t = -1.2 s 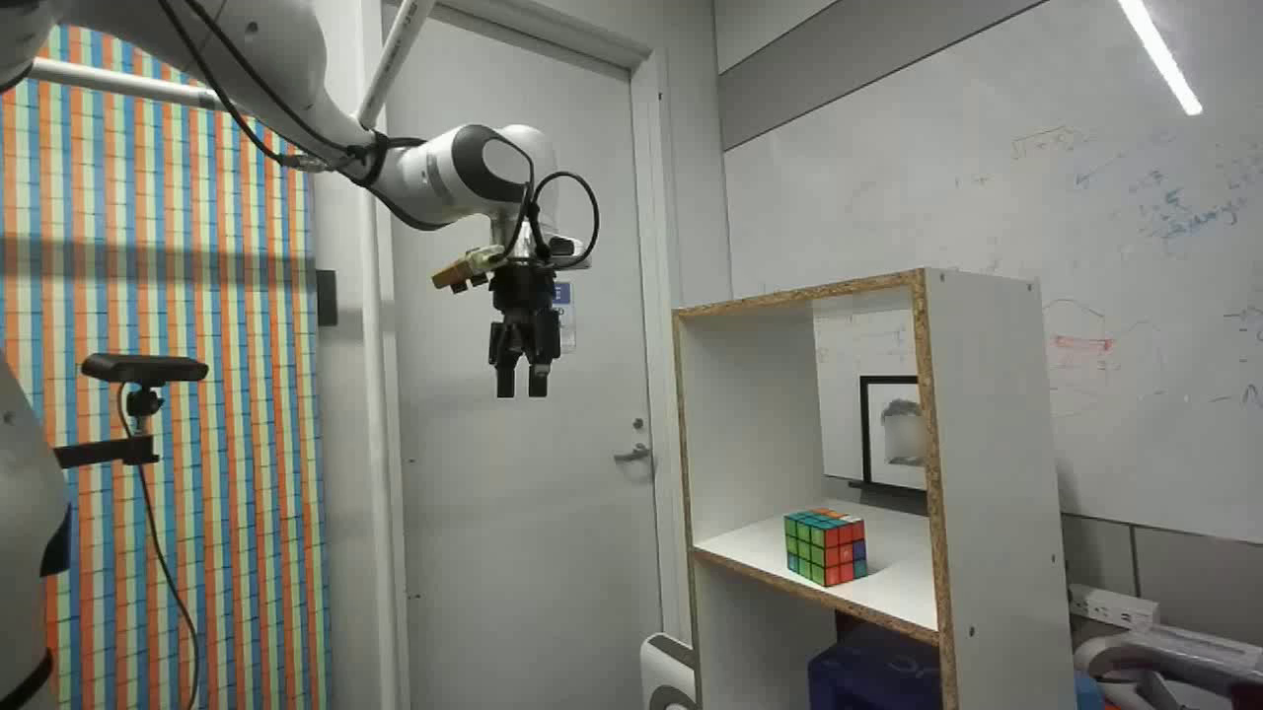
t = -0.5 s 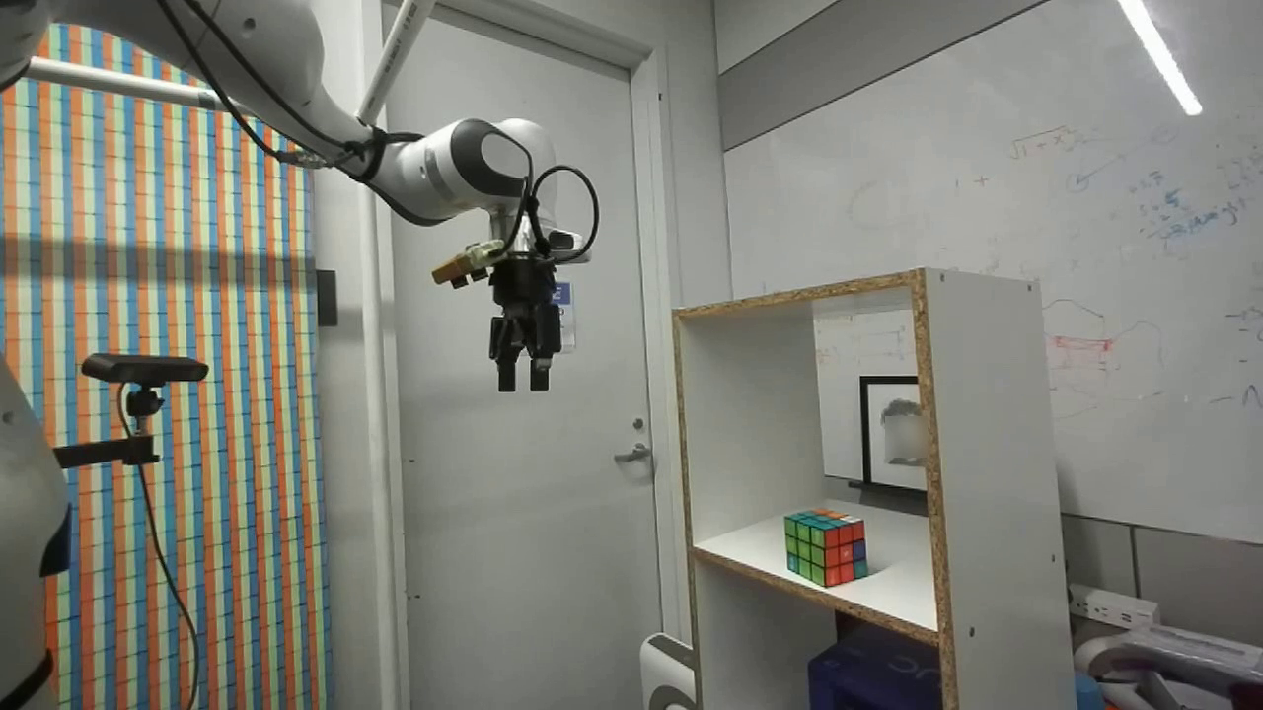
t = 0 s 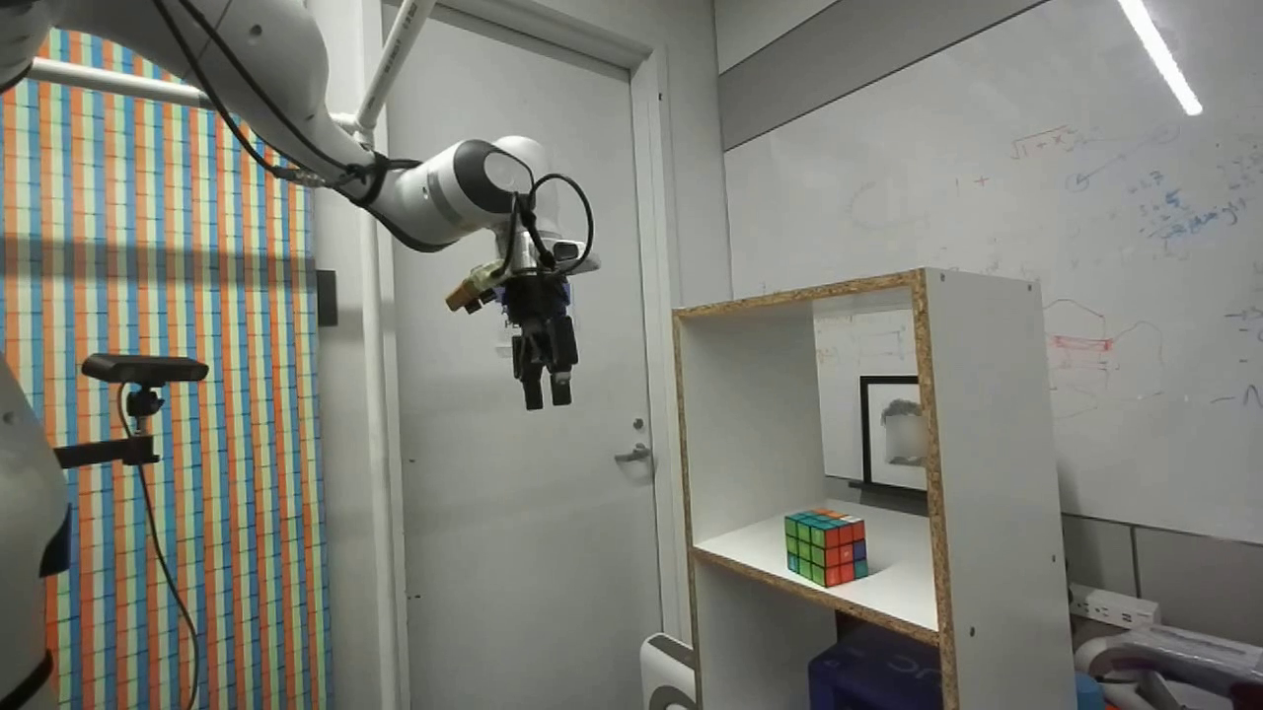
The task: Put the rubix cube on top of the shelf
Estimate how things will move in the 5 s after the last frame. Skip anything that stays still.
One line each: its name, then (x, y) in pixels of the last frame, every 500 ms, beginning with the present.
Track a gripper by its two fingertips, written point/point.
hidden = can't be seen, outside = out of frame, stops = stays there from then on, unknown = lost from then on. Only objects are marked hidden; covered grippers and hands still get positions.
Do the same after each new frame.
Rubik's cube: (825, 546) (825, 546) (825, 546) (825, 546) (825, 546) (822, 543) (818, 538) (750, 498) (688, 371) (677, 262) (745, 238)
gripper: (564, 402)/(538, 407) (628, 454)/(607, 450) (707, 484)/(683, 467) (783, 513)/(750, 490) (822, 517)/(788, 494) (836, 545)/(802, 517) (829, 552)/(806, 533) (757, 510)/(737, 496) (655, 392)/(640, 395) (681, 244)/(665, 260) (768, 238)/(749, 252)

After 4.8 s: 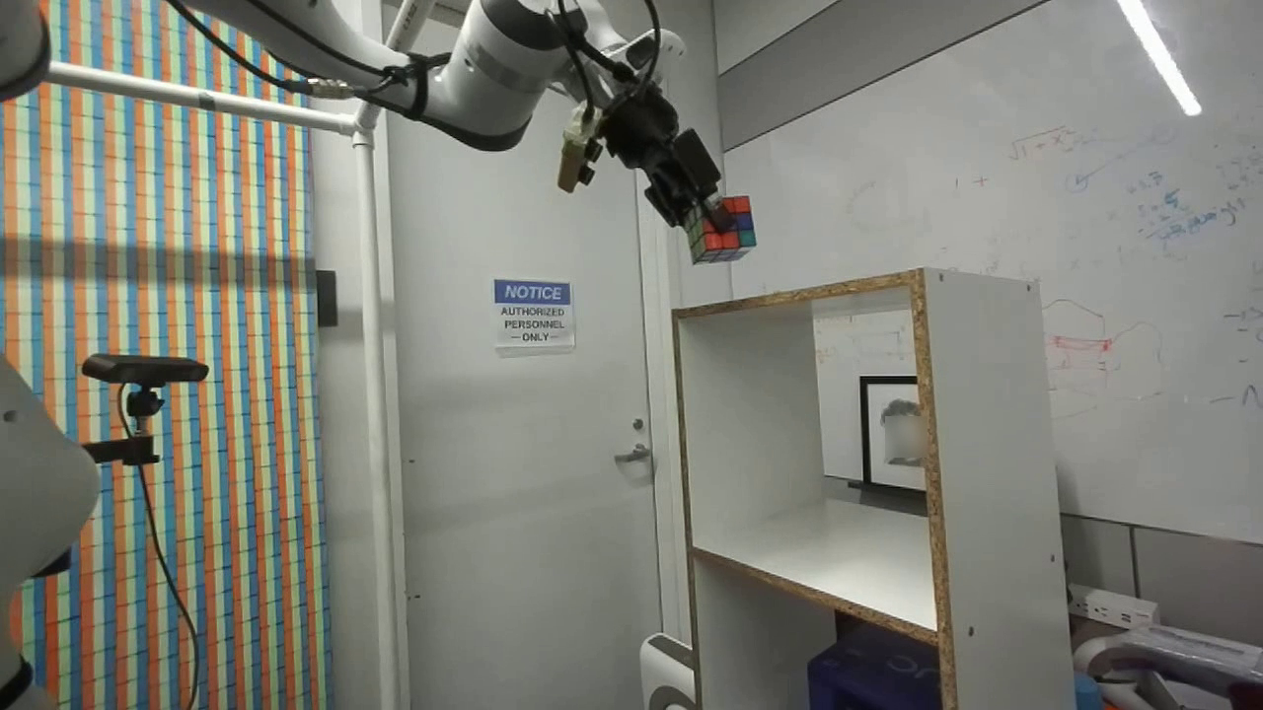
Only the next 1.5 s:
Rubik's cube: (720, 229) (783, 251) (786, 263) (785, 274)
gripper: (732, 227)/(715, 243) (796, 251)/(778, 262) (769, 231)/(746, 252) (686, 213)/(658, 247)

